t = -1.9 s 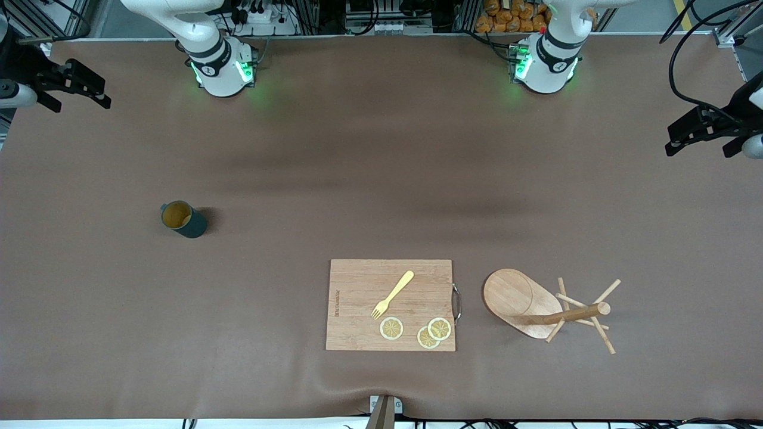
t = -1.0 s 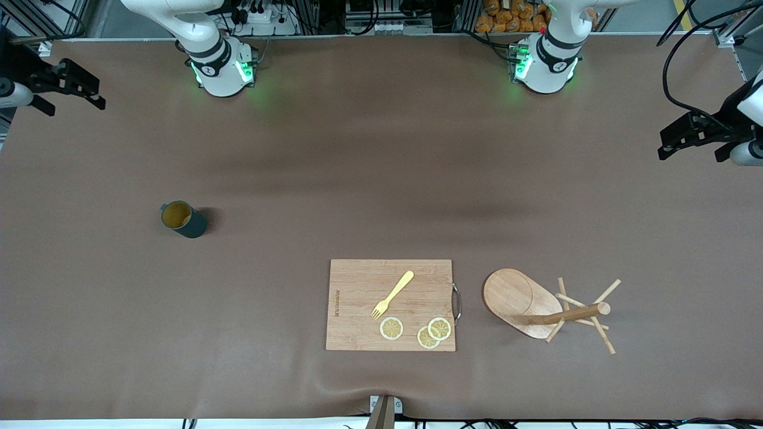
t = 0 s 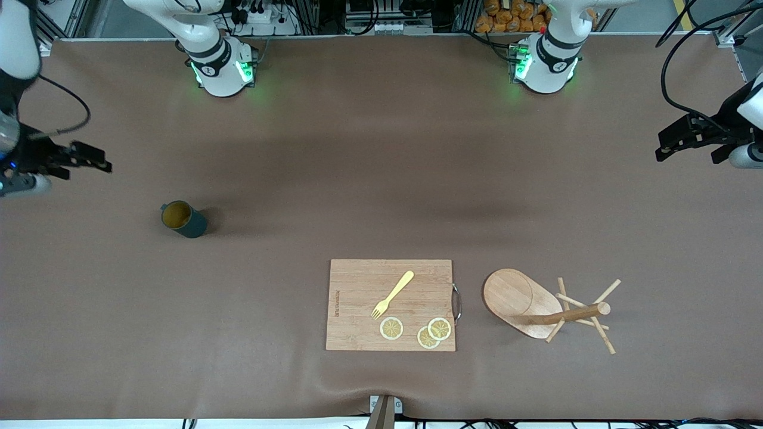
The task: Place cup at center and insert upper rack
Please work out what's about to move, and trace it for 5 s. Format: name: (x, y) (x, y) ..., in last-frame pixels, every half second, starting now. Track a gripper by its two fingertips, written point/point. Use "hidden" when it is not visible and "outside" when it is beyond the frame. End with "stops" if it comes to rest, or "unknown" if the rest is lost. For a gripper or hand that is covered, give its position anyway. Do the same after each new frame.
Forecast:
dark teal mug: (184, 219) (184, 219) (184, 219) (185, 219) (186, 219) (182, 220) (196, 213) (237, 191) (311, 173) (378, 164) (401, 162)
robot's left gripper: (659, 158)/(711, 159) (661, 157)/(713, 159) (659, 158)/(711, 160) (658, 162)/(709, 163) (658, 162)/(710, 163) (659, 162)/(710, 163) (659, 162)/(711, 163) (663, 162)/(714, 163) (665, 163)/(716, 163) (666, 168)/(717, 168) (664, 174)/(714, 174)
robot's right gripper: (73, 176)/(111, 171) (128, 205)/(160, 214) (159, 208)/(185, 224) (171, 212)/(195, 228) (180, 218)/(193, 227) (183, 224)/(184, 225) (191, 220)/(192, 220) (233, 197)/(235, 198) (318, 175)/(319, 176) (389, 169)/(390, 170) (416, 175)/(417, 176)

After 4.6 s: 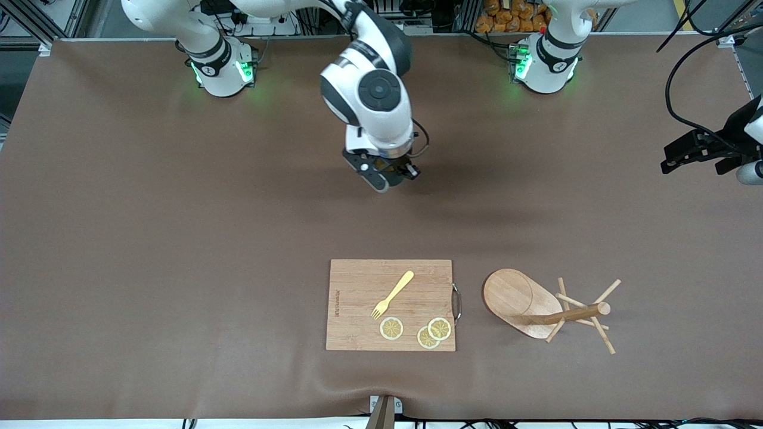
dark teal mug: (392, 163) (404, 162) (416, 161) stops
robot's left gripper: (665, 170)/(716, 170) (663, 175)/(713, 175) (665, 175)/(715, 175) (665, 176)/(715, 173) (646, 175)/(695, 173) (616, 164)/(666, 161) (554, 147)/(600, 137) (487, 137)/(529, 118) (423, 152)/(455, 127) (381, 156)/(403, 130) (384, 156)/(399, 130)
robot's right gripper: (398, 171)/(399, 172) (417, 175)/(418, 176) (427, 165)/(428, 166) (426, 166)/(427, 167) (422, 168)/(425, 171) (413, 166)/(434, 185) (382, 174)/(411, 191) (296, 174)/(333, 184) (215, 165)/(256, 167) (132, 145)/(175, 145) (94, 134)/(139, 132)

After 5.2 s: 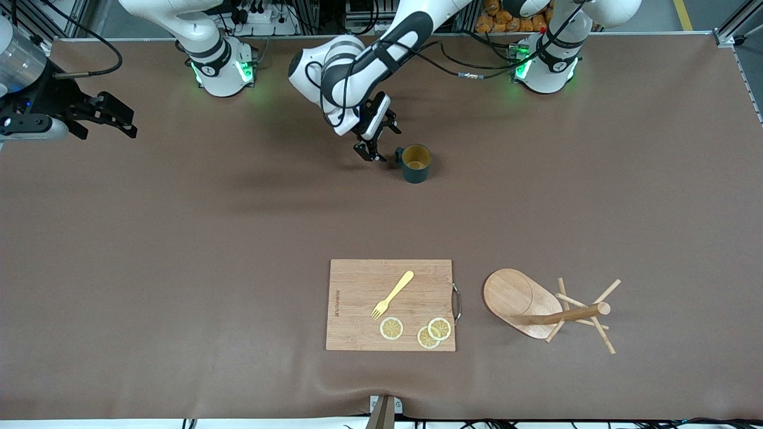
dark teal mug: (415, 163) (415, 163) (416, 163) (421, 166) (425, 169) (430, 173) (457, 197) (486, 223) (510, 250) (526, 274) (539, 286)
robot's left gripper: (385, 159)/(398, 133) (391, 164)/(401, 141) (400, 164)/(406, 149) (401, 163)/(404, 153) (396, 166)/(398, 160) (405, 166)/(408, 159) (440, 181)/(443, 173) (478, 212)/(481, 203) (507, 240)/(510, 231) (520, 259)/(521, 250) (545, 275)/(544, 266)
robot's right gripper: (88, 135)/(134, 134) (75, 142)/(123, 140) (77, 144)/(125, 143) (78, 145)/(126, 144) (75, 148)/(122, 147) (77, 145)/(124, 145) (78, 144)/(124, 143) stops

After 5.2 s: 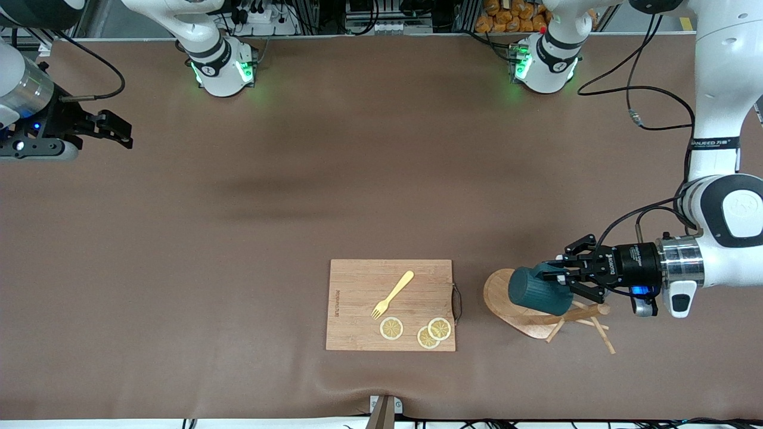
dark teal mug: (541, 290) (552, 288) (560, 287) (559, 292) (558, 297) stops
robot's left gripper: (544, 276)/(543, 268) (559, 275)/(558, 266) (570, 273)/(567, 264) (575, 273)/(572, 265) (577, 281)/(571, 264) (616, 295)/(598, 253) (654, 265)/(632, 222) (633, 212)/(626, 175) (608, 182)/(621, 150) (630, 187)/(663, 163) (680, 176)/(722, 160)

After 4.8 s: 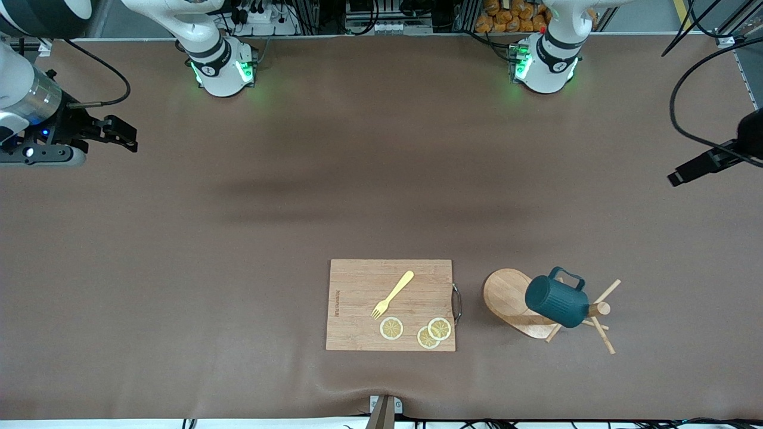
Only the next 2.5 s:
robot's left gripper: (672, 181)/(713, 163) (673, 165)/(715, 150) (663, 147)/(707, 137) (657, 145)/(702, 135) (655, 143)/(700, 134) (649, 141)/(695, 132)

